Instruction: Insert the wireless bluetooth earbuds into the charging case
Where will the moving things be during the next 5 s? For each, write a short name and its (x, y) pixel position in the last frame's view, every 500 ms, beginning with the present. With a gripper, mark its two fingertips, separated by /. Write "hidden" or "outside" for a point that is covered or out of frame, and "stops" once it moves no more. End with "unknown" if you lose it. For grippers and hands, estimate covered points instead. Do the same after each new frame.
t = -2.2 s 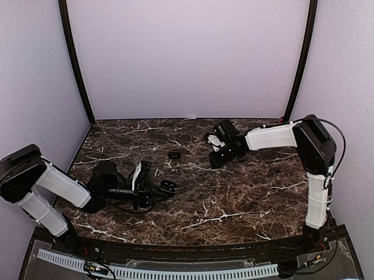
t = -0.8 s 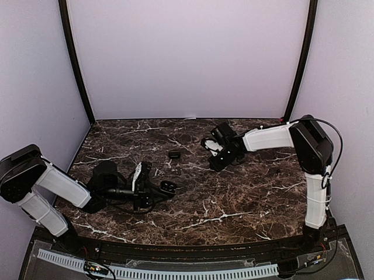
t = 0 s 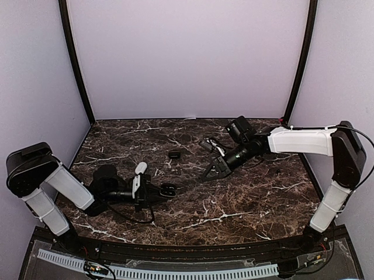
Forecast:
black charging case: (168, 189) (173, 188) (178, 188) (178, 189) (179, 190) (179, 191) (180, 191) (181, 192) stops
black earbud: (202, 180) (194, 185) (186, 187) (185, 190) (187, 193) (188, 195) (187, 195) (184, 194) (182, 194) stops
robot's left gripper: (166, 192)/(167, 199) (170, 189)/(171, 197) (175, 189)/(176, 196) (176, 189)/(177, 197) (177, 192)/(177, 199) (177, 192)/(177, 200) (177, 192)/(177, 200) (179, 192)/(179, 200) stops
robot's right gripper: (202, 180)/(203, 179) (196, 193)/(196, 192) (187, 187)/(188, 187) (185, 192)/(186, 192) (186, 193)/(187, 192) (189, 196)/(190, 195) (189, 196)/(190, 195) (184, 195)/(185, 195) stops

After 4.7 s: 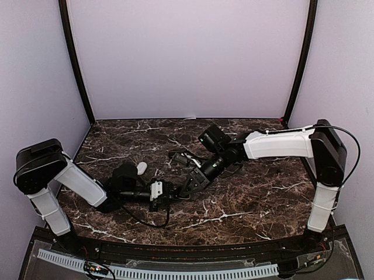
black charging case: (183, 193) (183, 193) (183, 192) (177, 189) (164, 183) (156, 180) (152, 178) (147, 175) stops
black earbud: (180, 195) (180, 194) (181, 210) (182, 228) stops
robot's left gripper: (180, 193)/(180, 200) (180, 193)/(180, 200) (180, 194)/(180, 201) (176, 192)/(177, 199) (161, 188)/(163, 194) (156, 185)/(158, 191) (151, 183)/(153, 188) (147, 180)/(150, 185) stops
robot's right gripper: (181, 195)/(183, 195) (181, 194)/(183, 193) (182, 194)/(184, 193) (189, 196)/(190, 194) (195, 201)/(197, 195) (200, 190)/(215, 184) (183, 209)/(196, 209) (174, 218)/(186, 219) (179, 226)/(190, 227) (179, 228)/(188, 228) (180, 226)/(184, 227)

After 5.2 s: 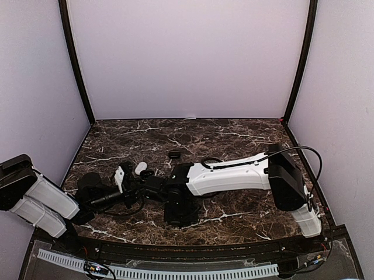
black charging case: (147, 175) (148, 178) (158, 173) (168, 170) (176, 169) (180, 169) (180, 167) stops
black earbud: (181, 226) hidden hidden (181, 166) (180, 164) (180, 165) (178, 165) (176, 166) (175, 167) (176, 167) hidden
robot's left gripper: (146, 181)/(150, 185) (147, 183)/(150, 188) (155, 187)/(157, 192) (169, 174)/(171, 180) (177, 174)/(180, 179) (179, 173)/(181, 179) (181, 171)/(183, 177) stops
robot's right gripper: (180, 224)/(184, 224) (184, 209)/(188, 208) (182, 185)/(186, 183) (183, 165)/(185, 163) (181, 164)/(183, 162) (180, 164)/(181, 162) (179, 165)/(180, 163) (178, 166)/(179, 164) (176, 166)/(178, 164) (175, 168)/(179, 163) (177, 165)/(183, 159)

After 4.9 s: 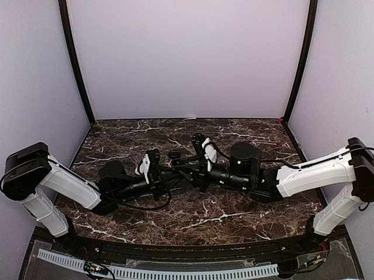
black charging case: (180, 166) (181, 164) (180, 172) (176, 200) (176, 206) (175, 209) (177, 209) (181, 207) (181, 207) (182, 193) (184, 182)
black earbud: hidden (178, 166) (177, 174) (174, 202) (172, 208) (172, 211) (174, 211) hidden hidden (179, 188) (181, 184)
robot's left gripper: (180, 171)/(183, 176) (180, 169)/(183, 175) (179, 178)/(181, 185) (176, 202)/(175, 210) (174, 209)/(174, 218) (174, 209)/(174, 217) (175, 209)/(175, 216) (178, 208)/(178, 215) (178, 208)/(177, 216) (178, 195)/(179, 202) (181, 183)/(183, 190)
robot's right gripper: (175, 168)/(181, 162) (185, 157)/(191, 151) (188, 171)/(196, 163) (196, 194)/(200, 176) (195, 208)/(195, 191) (195, 211)/(193, 197) (190, 213)/(188, 202) (184, 211)/(182, 201) (182, 214)/(180, 205) (191, 203)/(193, 193) (181, 196)/(187, 189)

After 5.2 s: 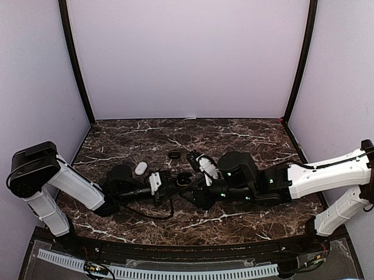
robot's right gripper: (180, 193)/(186, 188) (185, 187)/(192, 184) (184, 186)/(190, 184) (182, 184)/(188, 182) (181, 182)/(186, 181) (181, 182)/(185, 181) (182, 181)/(185, 180) (186, 175)/(188, 175) (193, 175)/(195, 175) stops

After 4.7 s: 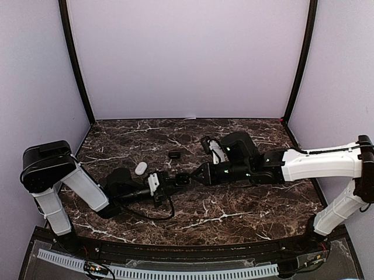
robot's right gripper: (192, 176)/(194, 176) (192, 177)/(194, 177) (192, 177)/(195, 177) (191, 180)/(194, 180) (188, 184)/(193, 184) (186, 185)/(196, 182) (192, 173)/(200, 169) (199, 167)/(199, 167) (195, 174)/(195, 174) (193, 179)/(193, 179) (194, 182)/(195, 182)

